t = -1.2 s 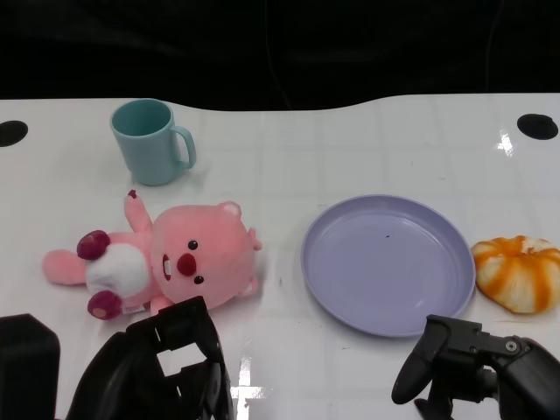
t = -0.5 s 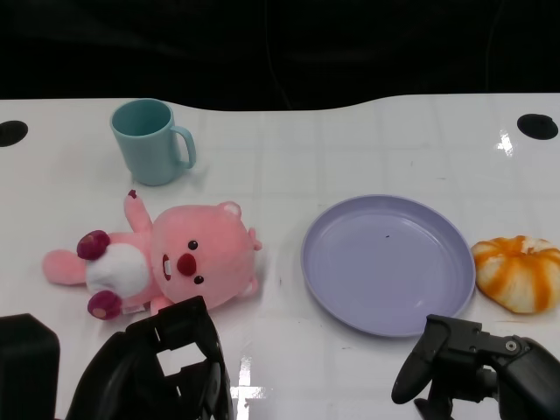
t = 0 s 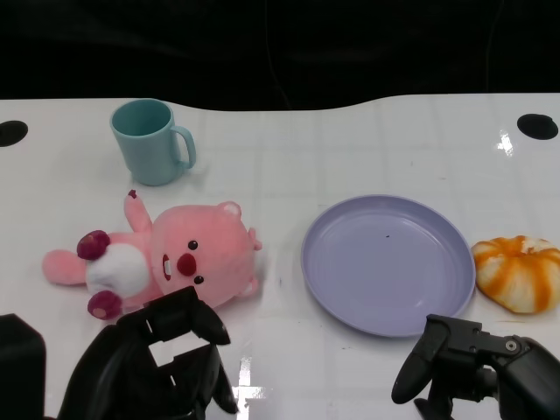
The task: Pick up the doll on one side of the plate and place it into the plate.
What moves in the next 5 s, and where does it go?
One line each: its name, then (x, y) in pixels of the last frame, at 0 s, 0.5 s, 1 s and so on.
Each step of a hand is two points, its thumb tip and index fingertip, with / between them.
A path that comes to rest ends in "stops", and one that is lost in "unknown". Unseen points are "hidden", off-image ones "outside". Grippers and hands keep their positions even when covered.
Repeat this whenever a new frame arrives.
pink plush doll: (165, 261) (165, 261) (165, 261) (165, 261) (165, 261) (164, 260) (163, 255) (161, 251) (164, 255) (172, 247) (211, 212)
left robot hand: (235, 411)/(227, 342) (210, 367)/(204, 275) (186, 323)/(181, 209) (168, 298)/(164, 175) (158, 300)/(157, 189) (150, 300)/(150, 207) (146, 293)/(145, 230) (146, 290)/(141, 234) (150, 293)/(145, 229) (157, 283)/(152, 210) (193, 249)/(191, 165)
right robot hand: (417, 402)/(397, 400) (413, 402)/(393, 401) (409, 403)/(389, 401) (406, 404)/(386, 402) (407, 404)/(386, 403) (407, 406)/(387, 404) (408, 410)/(388, 409) (409, 412)/(388, 411) (408, 408)/(388, 407) (407, 404)/(387, 403) (403, 402)/(382, 401)

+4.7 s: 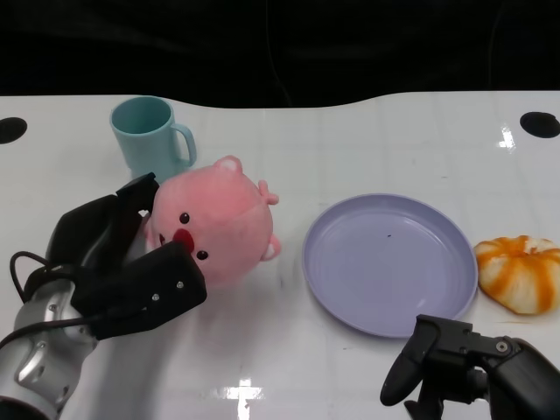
pink plush doll: (177, 240) (235, 194) (290, 213) (346, 232) (389, 247) (380, 242) (374, 240) stops
left robot hand: (160, 276)/(156, 198) (214, 232)/(215, 143) (268, 245)/(277, 157) (322, 259)/(338, 172) (363, 269)/(386, 180) (349, 268)/(379, 160) (343, 268)/(367, 150) (318, 278)/(331, 191) (276, 321)/(285, 256) (238, 408)/(240, 321) (234, 415)/(239, 336)
right robot hand: (406, 402)/(386, 402) (401, 402)/(380, 401) (396, 408)/(374, 407) (391, 414)/(369, 413) (389, 418)/(366, 417) (395, 417)/(372, 414) (399, 417)/(377, 413) (399, 416)/(376, 413) (399, 414)/(376, 411) (400, 410)/(378, 408) (406, 407)/(385, 404)

